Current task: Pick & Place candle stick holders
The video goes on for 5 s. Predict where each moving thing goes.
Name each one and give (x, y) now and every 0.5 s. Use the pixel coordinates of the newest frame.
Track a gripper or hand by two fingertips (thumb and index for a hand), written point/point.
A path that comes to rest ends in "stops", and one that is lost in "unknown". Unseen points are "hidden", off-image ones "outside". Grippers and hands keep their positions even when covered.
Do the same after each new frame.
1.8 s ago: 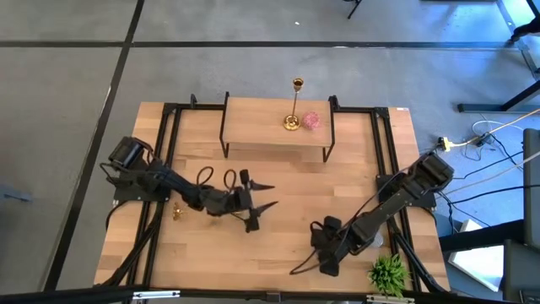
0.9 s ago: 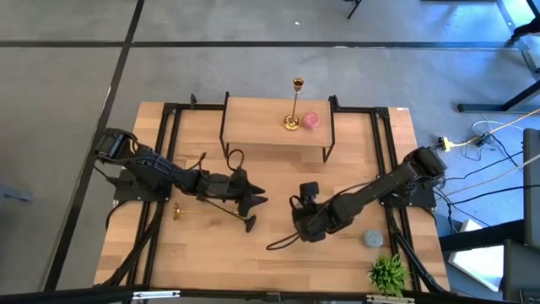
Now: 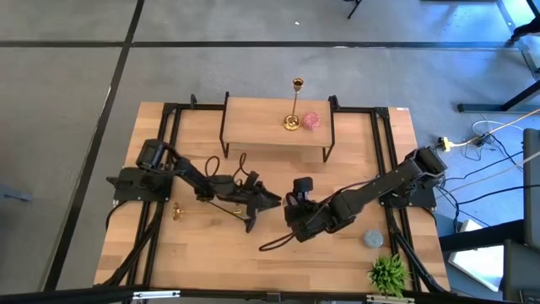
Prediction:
purple glass candle holder: (294, 201) (294, 201) (293, 200) (293, 199) (292, 198) (283, 192) (264, 164) (256, 138) (263, 119) (267, 119) (262, 106)
robot's left gripper: (281, 199)/(281, 204) (286, 199)/(285, 204) (287, 199)/(286, 203) (287, 198)/(287, 202) (287, 200)/(286, 203) (280, 190)/(280, 193) (258, 161)/(260, 164) (252, 136)/(254, 138) (258, 117)/(262, 120) (262, 117)/(265, 121) (257, 114)/(263, 120)
robot's right gripper: (289, 212)/(288, 194) (288, 210)/(287, 192) (288, 207)/(287, 189) (287, 204)/(286, 187) (289, 205)/(288, 186) (300, 198)/(301, 178) (302, 204)/(304, 183) (302, 205)/(304, 185) (304, 210)/(305, 189) stops

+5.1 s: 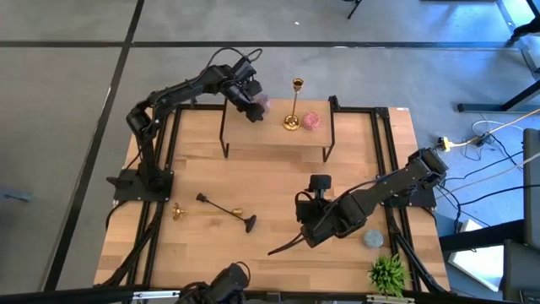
human hand: outside outside outside outside outside outside (229, 274)/(219, 266) (230, 275)/(220, 266) (231, 282)/(222, 273) (233, 288)/(224, 279) outside
robot's left gripper: (256, 115)/(262, 120) (258, 118)/(263, 123) (251, 107)/(256, 112) (251, 98)/(252, 99) (250, 85)/(250, 85) (256, 79)/(256, 79) (261, 78)/(261, 78) (257, 82)/(257, 82) (258, 88)/(258, 88) (261, 93)/(261, 93) (265, 99)/(265, 99)
robot's right gripper: (304, 211)/(306, 190) (304, 211)/(306, 190) (304, 211)/(306, 190) (304, 212)/(306, 190) (306, 218)/(308, 200) (302, 228)/(303, 228) (300, 230)/(300, 230) stops

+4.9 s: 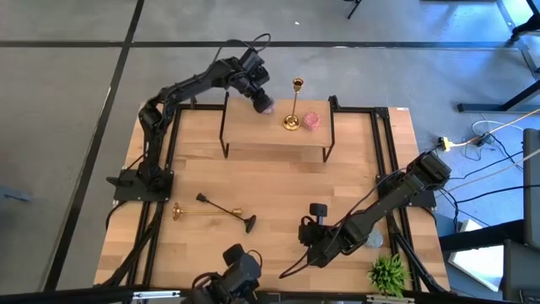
purple glass candle holder: (267, 106) (269, 109) (269, 110) (269, 110) (269, 110) (271, 114) (273, 118) stops
robot's left gripper: (265, 98)/(265, 98) (263, 103)/(263, 103) (267, 91)/(267, 91) (269, 93)/(269, 93) (269, 99)/(269, 99) (270, 106)/(270, 106) (270, 112)/(270, 112) (269, 107)/(270, 107) (261, 97)/(261, 97) (251, 126)/(251, 126) (245, 159)/(245, 159)

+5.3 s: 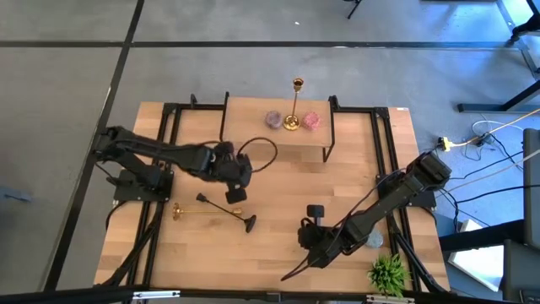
robot's left gripper: (242, 172)/(242, 172) (245, 166)/(245, 166) (244, 162)/(244, 162) (258, 162)/(258, 162) (248, 178)/(248, 178) (244, 168)/(244, 168) (253, 161)/(253, 161) (251, 160)/(251, 160) (243, 172)/(243, 172) (232, 187)/(232, 187) (225, 204)/(225, 204)
robot's right gripper: (299, 233)/(299, 233) (295, 245)/(295, 245) (295, 245)/(295, 245) (293, 246)/(293, 246) (280, 227)/(280, 227) (264, 200)/(264, 200) (264, 206)/(264, 206) (267, 199)/(267, 199) (276, 229)/(276, 229) (281, 211)/(281, 211) (287, 218)/(287, 218)

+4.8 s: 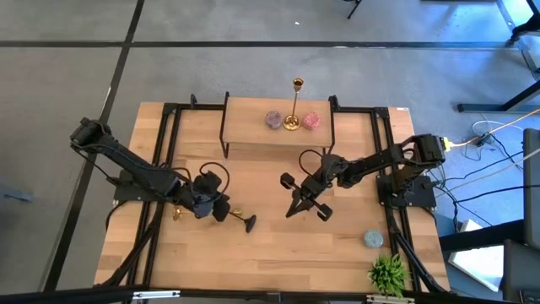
black candlestick holder: (229, 212) (229, 212) (229, 212) (229, 212) (228, 212) (229, 209) (231, 200) (234, 193) stops
gold candlestick holder: (207, 212) (207, 212) (207, 212) (207, 212) (207, 213) (209, 216) (215, 223) (223, 234) (232, 244) (242, 250) (251, 256)
robot's left gripper: (229, 198)/(229, 198) (212, 207)/(212, 207) (212, 203)/(212, 204) (212, 199)/(212, 206) (215, 201)/(215, 208) (216, 203)/(216, 204) (219, 201)/(219, 202) (223, 195)/(223, 196) (227, 195)/(228, 195) stops

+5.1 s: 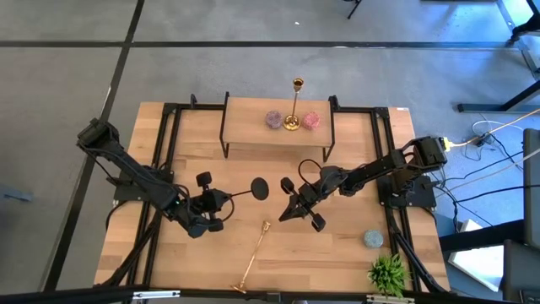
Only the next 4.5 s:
black candlestick holder: (238, 193) (240, 199) (242, 205) (244, 211) (251, 215) (257, 217) (262, 215) (267, 212) (266, 210) (265, 208)
gold candlestick holder: (252, 258) (248, 258) (243, 258) stops
robot's left gripper: (232, 196)/(232, 196) (232, 196)/(232, 196) (232, 197)/(232, 198) (231, 208)/(231, 208) (225, 208)/(225, 209) (238, 205)/(238, 205) (244, 200)/(244, 200) (249, 195)/(249, 195) (251, 188)/(251, 189) (255, 191)/(254, 195)
robot's right gripper: (279, 220)/(279, 220) (279, 220)/(279, 220) (279, 220)/(279, 220) (277, 214)/(277, 214) (274, 210)/(271, 205) (269, 219)/(266, 210) (269, 219)/(266, 210) (270, 219)/(266, 210) (269, 218)/(267, 212) (268, 212)/(268, 211)

